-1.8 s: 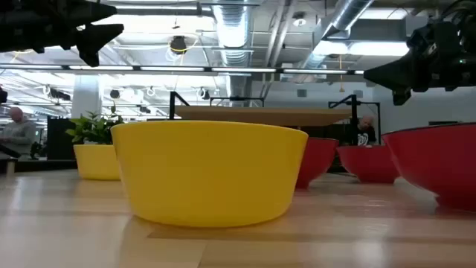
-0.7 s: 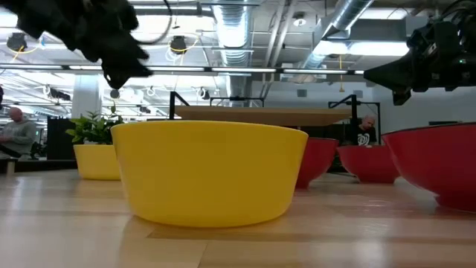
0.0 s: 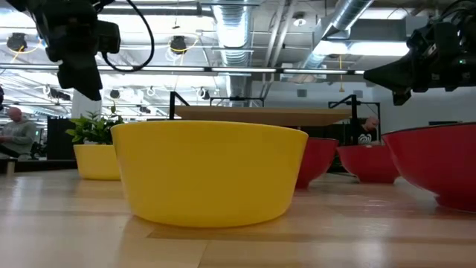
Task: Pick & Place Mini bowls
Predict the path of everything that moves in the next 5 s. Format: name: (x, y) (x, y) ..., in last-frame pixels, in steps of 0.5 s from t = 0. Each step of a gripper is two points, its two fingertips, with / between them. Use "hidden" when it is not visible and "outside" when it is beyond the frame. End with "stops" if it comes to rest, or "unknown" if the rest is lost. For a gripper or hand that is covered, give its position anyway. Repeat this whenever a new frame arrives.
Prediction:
robot's left gripper: (98, 103)/(99, 91) (103, 110)/(107, 99) (92, 137)/(100, 131) (79, 153)/(89, 151) (78, 160)/(91, 158) (81, 160)/(91, 157) (83, 159)/(90, 157) (82, 158)/(88, 156) (89, 145)/(96, 142) (87, 152)/(93, 149) (86, 159)/(88, 158)

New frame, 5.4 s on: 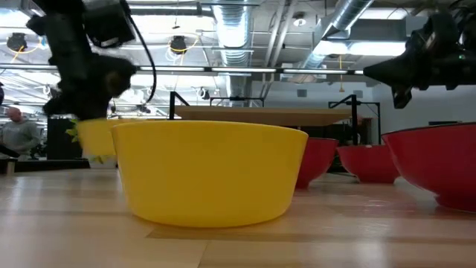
yellow mini bowl: (112, 136) (193, 37) (224, 11) (229, 1) (230, 1) (232, 3) (234, 5) (235, 2) (237, 1) (240, 1) (248, 14)
robot's left gripper: (105, 136)/(105, 136) (179, 53)/(179, 53) (215, 9)/(215, 9) outside (216, 3)/(217, 3) (217, 1)/(217, 1) outside outside outside outside outside
robot's right gripper: (365, 71)/(365, 71) outside outside outside outside outside outside outside outside outside outside

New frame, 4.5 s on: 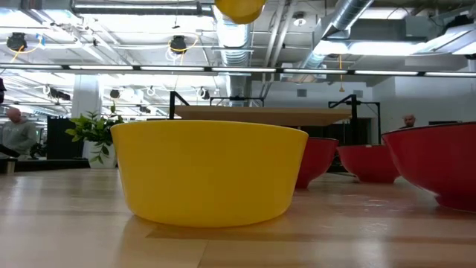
yellow mini bowl: (240, 1) (248, 14) (262, 25) (289, 33) (296, 57) (294, 85) (298, 97) (298, 102) stops
robot's right gripper: outside outside (281, 26)/(281, 26) (311, 34)/(311, 34) (308, 62)/(308, 62) (305, 83)/(305, 83) (312, 96)/(312, 96) (310, 99)/(310, 99) (310, 99)/(312, 100) (312, 92)/(317, 94) (319, 36)/(323, 40)

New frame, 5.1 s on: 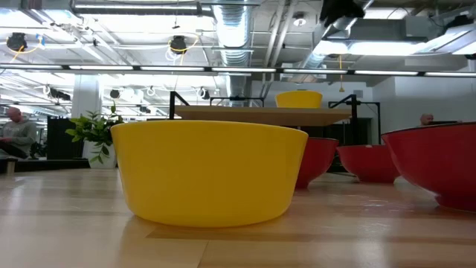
robot's left gripper: outside outside outside outside (156, 9)/outside (26, 60)/(30, 30) outside outside outside outside outside
robot's right gripper: (322, 20)/(325, 25) outside outside outside/(391, 5) outside/(394, 11) stops

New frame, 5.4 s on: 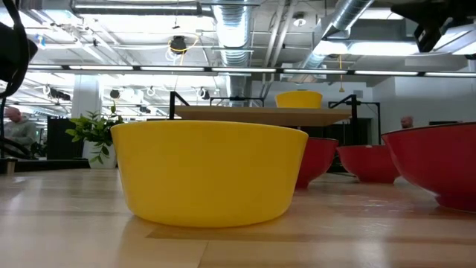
yellow mini bowl: hidden hidden (76, 19) (222, 0) hidden (268, 1) hidden hidden hidden hidden hidden
robot's left gripper: outside outside (65, 44)/(65, 44) outside outside outside outside outside outside outside outside
robot's right gripper: outside/(394, 9) outside/(394, 6) outside outside outside outside outside outside outside outside outside

